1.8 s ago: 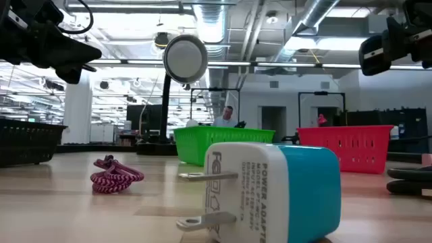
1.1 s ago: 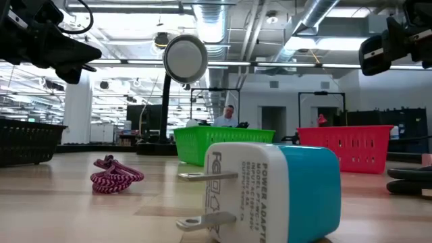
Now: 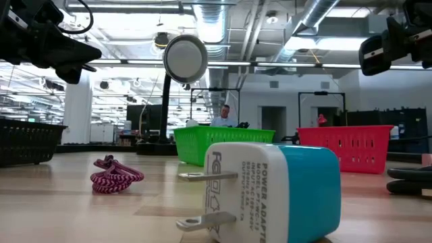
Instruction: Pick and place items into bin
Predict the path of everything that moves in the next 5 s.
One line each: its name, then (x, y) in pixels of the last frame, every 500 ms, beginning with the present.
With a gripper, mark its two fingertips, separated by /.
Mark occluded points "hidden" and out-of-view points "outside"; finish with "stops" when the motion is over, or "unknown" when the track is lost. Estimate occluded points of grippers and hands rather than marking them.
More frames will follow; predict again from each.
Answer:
robot's left gripper: (100, 54)/(100, 54) (100, 54)/(100, 54) (100, 54)/(100, 54) (94, 46)/(94, 46) (86, 39)/(86, 39) (89, 22)/(89, 22) (90, 10)/(82, 3) outside (86, 19)/(63, 10) (117, 82)/(79, 81) (148, 139)/(114, 139)
robot's right gripper: (417, 7)/(390, 20) (417, 7)/(390, 21) (417, 7)/(390, 20) (417, 7)/(390, 20) (417, 7)/(390, 20) (417, 7)/(390, 21) (417, 7)/(390, 20) (417, 7)/(390, 20) (417, 7)/(390, 21) outside/(392, 14) outside/(389, 16)

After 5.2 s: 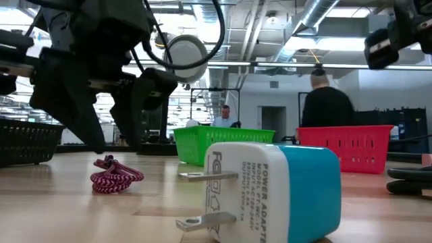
pink braided cable: (115, 176) (103, 178) (90, 178) (85, 178) (91, 162) (105, 99) (47, 101) (14, 104) hidden hidden hidden
robot's left gripper: (139, 148)/(108, 149) (143, 162)/(119, 164) (132, 129)/(102, 125) (106, 155)/(72, 155) (104, 180)/(84, 182) (129, 51)/(128, 50) (46, 74)/(47, 74) outside outside outside (10, 41)/(11, 39)
robot's right gripper: outside/(398, 1) outside outside outside outside outside/(364, 1) (373, 13)/(357, 28) (371, 15)/(356, 30) (371, 16)/(356, 30) (371, 15)/(356, 30) outside

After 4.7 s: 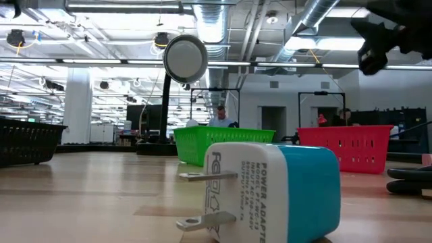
black coiled cable: (417, 182) (417, 182) (417, 182) (417, 182) (417, 182) (417, 182) (417, 182) (417, 182) (410, 179) (373, 169) (336, 158)
robot's left gripper: outside (27, 40)/(28, 39) (27, 41)/(27, 40) (29, 41)/(29, 40) (25, 37)/(25, 36) (21, 36)/(21, 34) (21, 36)/(21, 34) (22, 36)/(21, 34) (22, 35)/(22, 34) (26, 34)/(25, 32) (26, 34)/(25, 32)
robot's right gripper: (365, 6)/(352, 20) outside outside outside outside outside outside outside outside outside (365, 200)/(363, 198)

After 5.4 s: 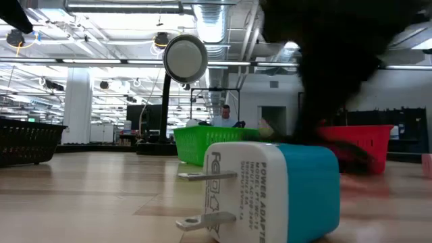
black coiled cable: (307, 150) (168, 60) (60, 50) (13, 82) (16, 90) hidden hidden hidden hidden hidden hidden
robot's left gripper: (29, 33)/(28, 31) (34, 30)/(34, 28) (71, 3)/outside outside outside outside outside outside outside outside outside
robot's right gripper: (277, 137)/(279, 137) (139, 28)/(141, 32) (69, 37)/(72, 42) (18, 70)/(22, 74) (18, 74)/(25, 83) (7, 68)/(28, 90) outside outside outside outside outside

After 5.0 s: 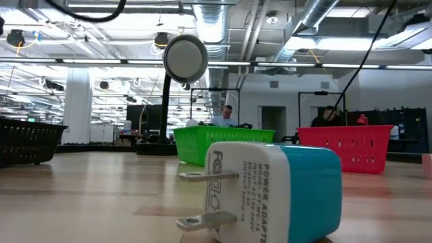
hot pink box: hidden hidden (17, 85) (190, 96) (208, 124) (209, 132) hidden hidden hidden hidden hidden
green plastic basket: (223, 146) (223, 146) (223, 146) (223, 146) (223, 146) (218, 146) (211, 145) stops
robot's left gripper: outside outside (34, 112)/(2, 106) (193, 106)/(189, 109) (209, 132)/(201, 137) (213, 146)/(199, 152) (211, 146)/(196, 155) (218, 123)/(205, 132) (158, 96)/(146, 98) (136, 10)/(131, 5) (87, 3)/outside
robot's right gripper: outside outside outside outside outside outside outside outside outside outside (420, 14)/(419, 24)

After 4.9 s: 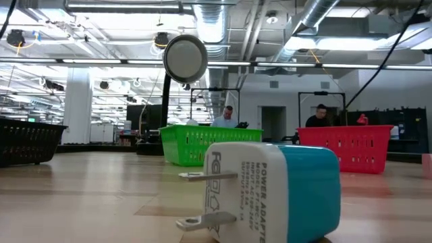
pale pink case: (428, 166) (428, 166) (428, 166) (428, 166) (428, 166) (427, 166) (427, 166) (426, 166) (420, 160) (412, 125) (253, 63)
robot's left gripper: outside (76, 30)/(65, 24) (72, 31)/(60, 24) (74, 31)/(62, 24) (73, 30)/(60, 22) (72, 30)/(60, 22) (72, 30)/(60, 22) (72, 30)/(60, 22) (72, 29)/(60, 22) stops
robot's right gripper: outside outside outside outside outside outside outside outside outside outside (229, 58)/(230, 73)

